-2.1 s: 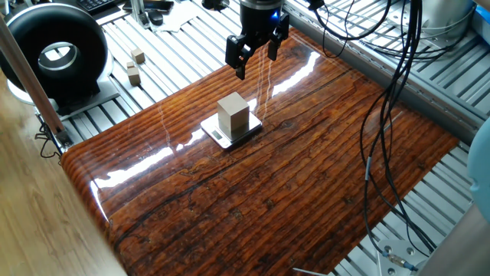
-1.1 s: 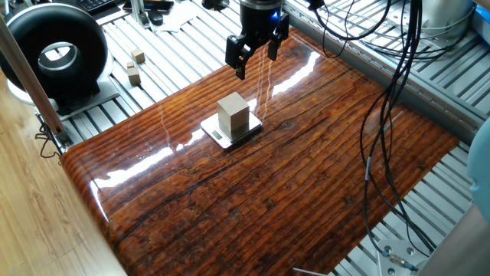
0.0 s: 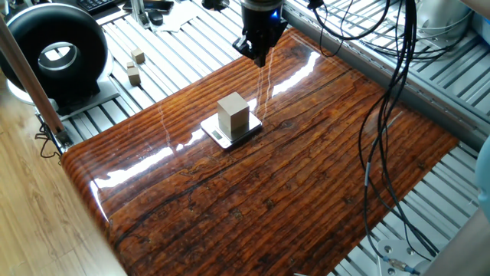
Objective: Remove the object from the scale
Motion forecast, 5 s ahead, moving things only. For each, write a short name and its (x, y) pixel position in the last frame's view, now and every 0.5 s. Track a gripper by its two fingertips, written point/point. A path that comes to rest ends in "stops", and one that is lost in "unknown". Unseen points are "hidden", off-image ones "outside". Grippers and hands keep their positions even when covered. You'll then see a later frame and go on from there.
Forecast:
gripper: (260, 65)/(260, 65) (252, 70)/(252, 70) (245, 79)/(246, 79) (238, 86)/(239, 85) (235, 91)/(250, 76) (214, 91)/(231, 77) (214, 100)/(240, 83) (217, 106)/(245, 91) (219, 110)/(246, 98) (222, 112)/(246, 101) (222, 112)/(243, 102)

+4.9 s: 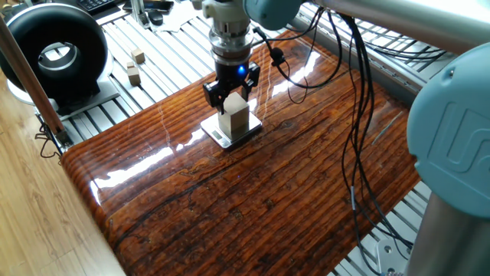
large wooden block: (234, 115) (234, 114) (231, 108) (218, 104) (197, 111) (185, 124) (185, 131) (190, 133) (192, 136) stops
gripper: (222, 112)/(244, 101) (226, 111)/(240, 103) (225, 108)/(237, 101) (210, 104)/(222, 98) (190, 109)/(204, 103) (176, 121)/(190, 116) (176, 130)/(189, 124) (184, 133)/(196, 126) (183, 136)/(197, 129) (178, 138)/(194, 130) (179, 138)/(196, 129)

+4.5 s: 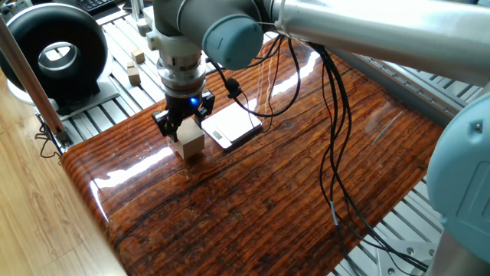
gripper: (178, 138)/(194, 130) (179, 138)/(196, 129) (178, 138)/(199, 128) (179, 138)/(200, 128) (179, 138)/(200, 129) (180, 140)/(200, 130) (180, 141)/(200, 131) (180, 142)/(201, 131) (180, 143)/(202, 131) stops

